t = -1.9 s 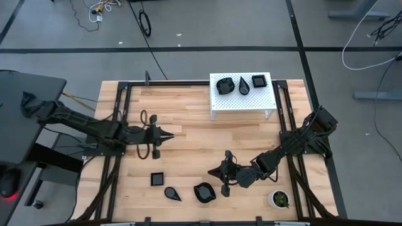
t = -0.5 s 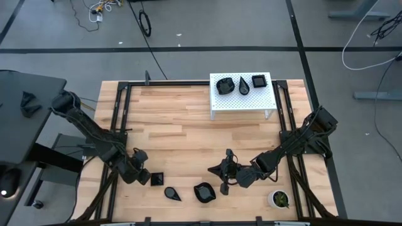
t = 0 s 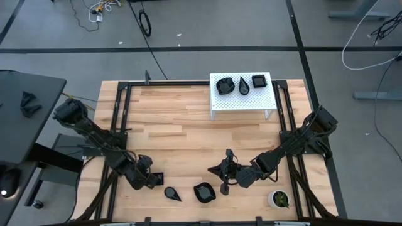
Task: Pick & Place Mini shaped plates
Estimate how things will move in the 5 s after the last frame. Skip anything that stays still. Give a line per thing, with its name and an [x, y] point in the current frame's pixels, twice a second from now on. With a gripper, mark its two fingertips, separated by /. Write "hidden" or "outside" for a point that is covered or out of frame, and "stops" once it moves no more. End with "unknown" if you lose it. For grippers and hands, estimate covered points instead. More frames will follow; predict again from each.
black square mini plate: [157, 179] [162, 176] [181, 167] [210, 160] [218, 163] [220, 163] [228, 152] [242, 134] [259, 80] stops
robot's left gripper: [148, 182]/[153, 184] [155, 177]/[156, 178] [176, 163]/[176, 164] [210, 158]/[210, 158] [215, 161]/[215, 161] [215, 161]/[215, 161] [215, 159]/[215, 160] [205, 155]/[206, 161] [211, 165]/[212, 171] stops
robot's right gripper: [208, 170]/[208, 170] [208, 171]/[208, 170] [213, 168]/[213, 168] [223, 159]/[224, 158] [221, 159]/[224, 154] [222, 160]/[223, 157] [224, 157]/[224, 157] [246, 133]/[246, 133] [268, 79]/[268, 79] [263, 76]/[263, 76] [266, 75]/[267, 75]

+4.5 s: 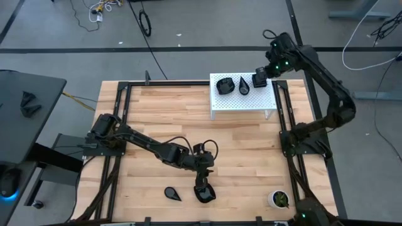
black teardrop mini plate: [172, 194] [172, 194] [172, 194] [172, 194] [172, 194] [173, 194] hidden [186, 184] [186, 184] [187, 184] [188, 187]
robot's left gripper: [212, 165]/[213, 172] [212, 165]/[213, 172] [212, 166]/[213, 172] [185, 163]/[186, 169] [155, 185]/[155, 191] [168, 201]/[167, 204] [188, 186]/[188, 187] [188, 170]/[188, 170] [176, 176]/[178, 182] [184, 175]/[186, 179] [186, 179]/[187, 182]
robot's right gripper: [263, 76]/[263, 76] [266, 75]/[267, 75] [262, 74]/[266, 72] [237, 105]/[237, 103] [220, 152]/[220, 152] [217, 164]/[217, 163] [216, 165]/[216, 165] [218, 171]/[218, 170] stops

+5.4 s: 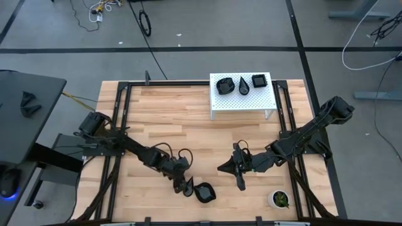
black teardrop mini plate: [188, 187] [189, 188] [189, 188] [189, 188] [189, 188] [190, 183] [193, 170] [197, 150] [198, 144] [201, 142] [204, 139]
robot's left gripper: [184, 181]/[186, 185] [184, 182]/[187, 186] [187, 182]/[189, 184] [188, 181]/[189, 184] [189, 182]/[190, 184] [189, 183]/[190, 185] [192, 170]/[193, 171] [199, 144]/[199, 144] [198, 139]/[198, 140] [200, 139]/[200, 140] [201, 139]/[203, 141]
robot's right gripper: [218, 170]/[218, 169] [218, 170]/[218, 169] [218, 170]/[218, 169] [218, 170]/[218, 169] [218, 170]/[218, 169] [218, 170]/[218, 169] [217, 168]/[217, 167] [206, 152]/[207, 149] [202, 142]/[205, 137] [202, 140]/[204, 136] [204, 135]/[204, 134]

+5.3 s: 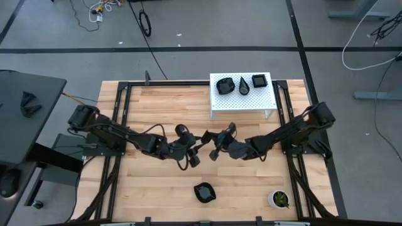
black teardrop mini plate: [206, 137] [237, 101] [244, 83] stops
robot's left gripper: [202, 139]/[205, 145] [197, 144]/[200, 151] [197, 144]/[200, 151] [197, 144]/[199, 151] [197, 144]/[199, 151] [196, 145]/[199, 152] [196, 145]/[199, 152] [185, 150]/[187, 157] [171, 158]/[173, 166] stops
robot's right gripper: [207, 133]/[207, 133] [238, 100]/[238, 100] [245, 80]/[245, 80] [245, 81]/[246, 81] [246, 80]/[249, 78] [240, 89]/[242, 88] [246, 87]/[247, 87] [227, 123]/[227, 123] [204, 182]/[204, 179] [203, 189]/[201, 182] [202, 184]/[202, 184]

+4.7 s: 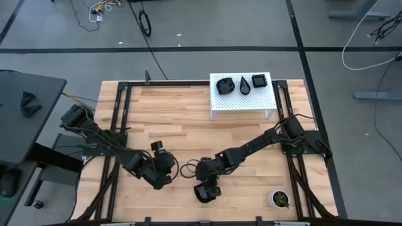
black leaf-shaped mini plate: [205, 193] [200, 189] [215, 110] [223, 92] [225, 86] stops
robot's left gripper: [172, 156]/[175, 164] [170, 155]/[172, 163] [166, 152]/[169, 160] [167, 153]/[170, 160] [167, 153]/[170, 160] [167, 153]/[170, 160] [168, 153]/[171, 161] [172, 149]/[175, 157] [183, 151]/[185, 159] [193, 149]/[194, 157] [177, 135]/[179, 142]
robot's right gripper: [202, 187]/[201, 182] [200, 181]/[200, 181] [223, 108]/[223, 108] [233, 83]/[233, 83] [236, 84]/[237, 85] [229, 83]/[233, 81] [244, 124]/[244, 123] [253, 133]/[253, 133] [259, 130]/[259, 130] [251, 127]/[251, 127] [251, 126]/[251, 125]

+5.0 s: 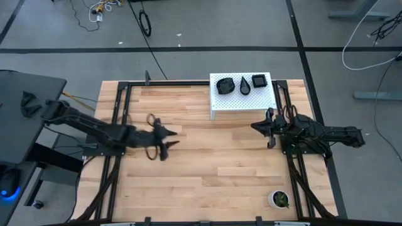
robot's left gripper: [177, 135]/[179, 142] [157, 123]/[157, 131] [155, 123]/[156, 129] [156, 132]/[156, 132] [155, 139]/[155, 139] stops

